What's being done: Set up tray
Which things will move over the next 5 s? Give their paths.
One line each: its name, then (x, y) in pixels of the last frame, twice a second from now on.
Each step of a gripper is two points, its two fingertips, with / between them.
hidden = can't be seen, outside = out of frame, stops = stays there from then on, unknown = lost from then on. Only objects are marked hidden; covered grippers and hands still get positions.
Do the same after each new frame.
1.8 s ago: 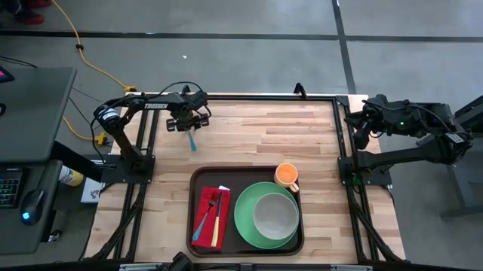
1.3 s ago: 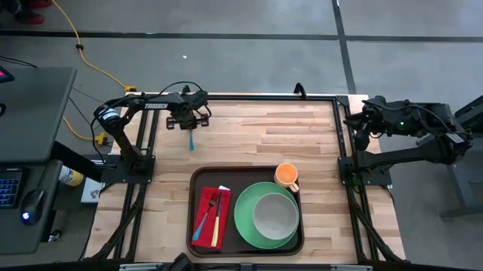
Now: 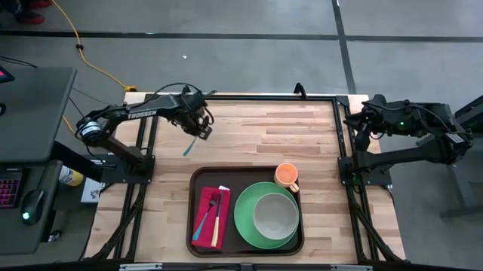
blue-handled spoon: (197, 136) (189, 163) (184, 185) (187, 198) (194, 206) (197, 210) (199, 214) (199, 219) (203, 218) stops
robot's left gripper: (199, 133)/(199, 133) (192, 158)/(192, 158) (185, 181)/(185, 181) (191, 191)/(192, 191) (193, 200)/(193, 200) (199, 204)/(199, 205) (199, 208)/(199, 208) (200, 214)/(200, 214) (208, 216)/(208, 216) (207, 209)/(207, 209) (206, 210)/(209, 211)
robot's right gripper: (341, 122)/(343, 119) (341, 123)/(342, 120) (340, 127)/(341, 123) (339, 131)/(340, 128) (339, 132)/(340, 129) stops

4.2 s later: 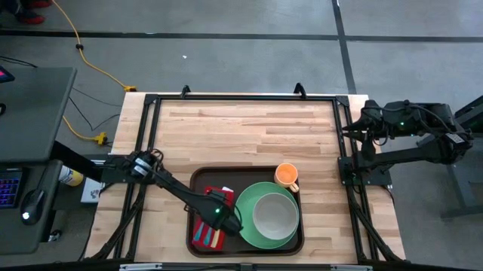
robot's left gripper: (208, 212)/(208, 212) (206, 210)/(206, 210) (207, 211)/(209, 212) (206, 209)/(207, 210) (204, 198)/(205, 198) (216, 185)/(216, 185) (206, 143)/(206, 143) (184, 144)/(185, 144) (193, 176)/(193, 176) (201, 192)/(201, 192) (206, 191)/(206, 191)
robot's right gripper: (339, 134)/(340, 131) (341, 136)/(342, 132) (341, 135)/(342, 132) (341, 135)/(342, 132) (341, 135)/(342, 132) (341, 135)/(342, 132) (324, 134)/(324, 133) (275, 145)/(275, 145) (259, 170)/(259, 170) (292, 153)/(292, 153) (301, 150)/(301, 150)

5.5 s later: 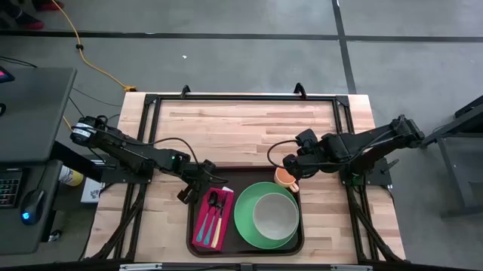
blue-handled spoon: (206, 216) (206, 216) (206, 216) (206, 213) (207, 205) stops
blue-handled fork: (213, 220) (213, 220) (213, 220) (213, 216) (214, 208) stops
cream-handled knife: (220, 221) (220, 221) (220, 221) (220, 217) (220, 209) stops
red napkin: (213, 218) (213, 218) (213, 218) (213, 215) (214, 207) stops
robot's left gripper: (208, 189)/(208, 189) (208, 190)/(208, 190) (209, 192)/(209, 192) (212, 188)/(211, 188) (214, 179)/(214, 179) (218, 174)/(218, 174) (214, 177)/(212, 183) (215, 174)/(211, 181) (215, 176)/(210, 182) (216, 171)/(211, 177) (217, 171)/(213, 177)

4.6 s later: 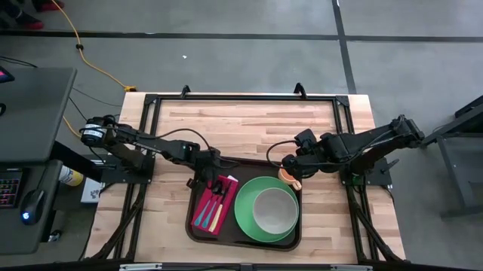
robot's left gripper: (216, 171)/(211, 177) (217, 171)/(213, 177) (217, 167)/(213, 174) (216, 172)/(212, 178) (216, 172)/(212, 178) (215, 172)/(214, 174) (215, 171)/(214, 171) (216, 170)/(216, 170) (214, 167)/(214, 168) (209, 171)/(209, 171) (209, 175)/(209, 175)

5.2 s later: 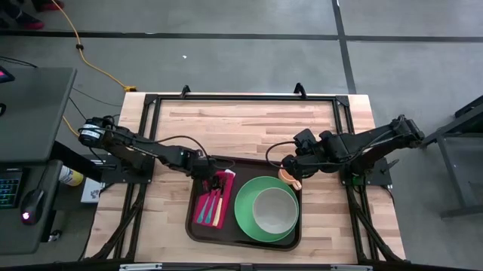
robot's left gripper: (209, 176)/(209, 176) (210, 177)/(210, 177) (207, 176)/(207, 176) (207, 174)/(207, 176) (208, 165)/(210, 172) (198, 143)/(200, 150) (174, 132)/(177, 138) (186, 140)/(187, 143) (189, 138)/(189, 139) (189, 139)/(190, 141) (192, 143)/(192, 145)
robot's right gripper: (299, 147)/(299, 147) (299, 147)/(299, 147) (298, 146)/(298, 146) (298, 147)/(298, 147) (297, 148)/(297, 148) (303, 142)/(303, 142) (316, 133)/(316, 133) (309, 140)/(309, 140) (300, 137)/(300, 137) (296, 152)/(296, 152) (296, 154)/(296, 154)

